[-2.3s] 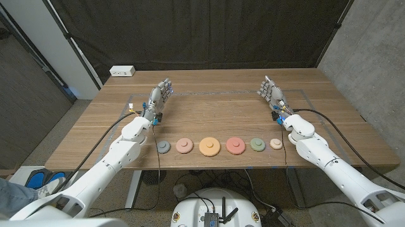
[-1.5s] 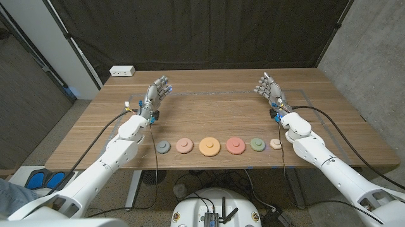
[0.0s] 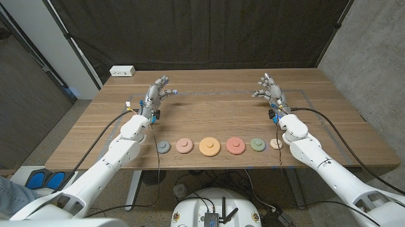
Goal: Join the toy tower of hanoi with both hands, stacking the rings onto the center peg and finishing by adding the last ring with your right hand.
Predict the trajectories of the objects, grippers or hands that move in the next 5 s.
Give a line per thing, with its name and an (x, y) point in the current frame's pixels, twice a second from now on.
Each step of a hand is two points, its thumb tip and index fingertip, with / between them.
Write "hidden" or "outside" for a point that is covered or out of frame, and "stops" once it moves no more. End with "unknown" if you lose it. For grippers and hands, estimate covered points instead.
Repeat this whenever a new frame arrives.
left robot hand: (165, 76)/(168, 78) (167, 77)/(168, 79) (169, 80)/(169, 80) (171, 83)/(170, 79) (174, 84)/(170, 79) (177, 84)/(170, 78) (179, 84)/(171, 77) (182, 84)/(171, 75) (186, 85)/(174, 74) (186, 90)/(175, 78) (187, 95)/(177, 81)
right robot hand: (266, 74)/(261, 78) (266, 75)/(262, 79) (265, 80)/(264, 80) (264, 84)/(266, 79) (262, 84)/(268, 78) (261, 84)/(269, 78) (262, 85)/(271, 77) (263, 86)/(273, 76) (261, 89)/(271, 77) (260, 93)/(269, 79) (259, 98)/(267, 82)

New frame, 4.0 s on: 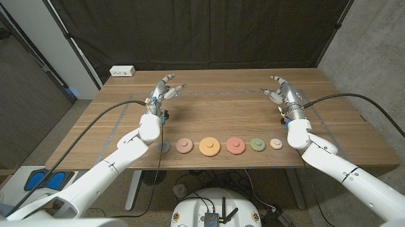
left robot hand: (186, 85)/(174, 74) (186, 90)/(175, 78) (187, 95)/(177, 81) (186, 98)/(178, 84) (185, 100)/(179, 86) (185, 101)/(179, 87) stops
right robot hand: (261, 89)/(271, 77) (260, 93)/(269, 79) (259, 98)/(267, 82) (257, 102)/(265, 85) (258, 104)/(266, 89) (258, 106)/(265, 91) (258, 108)/(265, 93) (258, 110)/(266, 96) (260, 114)/(267, 99) (261, 118)/(268, 103) (261, 122)/(267, 106)

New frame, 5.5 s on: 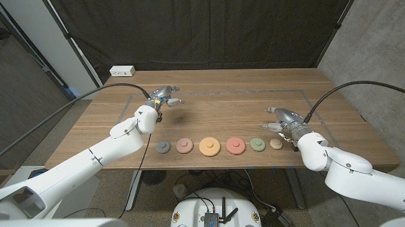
right robot hand: (261, 126)/(266, 110) (260, 130)/(265, 113) (260, 134)/(264, 117) (260, 140)/(264, 120) (257, 143)/(261, 123) (253, 144)/(254, 123) (246, 145)/(246, 123) (240, 147)/(239, 124) (236, 148)/(236, 125) (233, 149)/(232, 125) (232, 150)/(230, 126)

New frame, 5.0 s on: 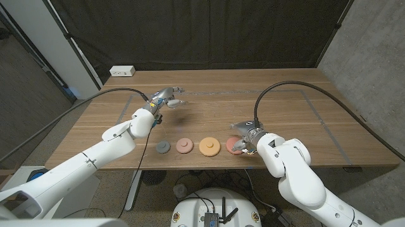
right robot hand: (232, 150)/(230, 126) (231, 151)/(229, 129) (232, 153)/(230, 130) (232, 154)/(231, 132) stops

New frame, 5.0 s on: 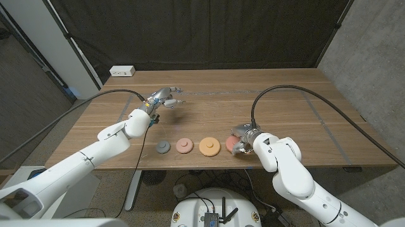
red ring: (235, 144) (231, 143) (226, 142) (221, 141) (215, 141) (209, 140) (206, 140) (206, 141) (208, 142) (209, 144) (211, 144)
right robot hand: (233, 153)/(232, 134) (229, 152)/(228, 133) (225, 152)/(223, 132) (220, 151)/(218, 131) (214, 150)/(212, 130) (209, 149)/(206, 130) (206, 149)/(202, 130) (206, 150)/(202, 131) (207, 151)/(203, 132) (209, 152)/(205, 134) (210, 152)/(206, 134)

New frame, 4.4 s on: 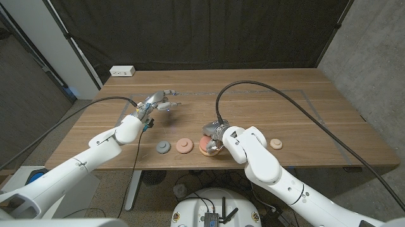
right robot hand: (208, 152)/(204, 134) (210, 152)/(206, 134) (211, 152)/(207, 134) (212, 153)/(208, 134) (212, 153)/(208, 134) (212, 153)/(209, 133) (213, 153)/(209, 132) (215, 150)/(212, 130) (221, 143)/(219, 125) (235, 140)/(232, 121) (244, 139)/(242, 119)

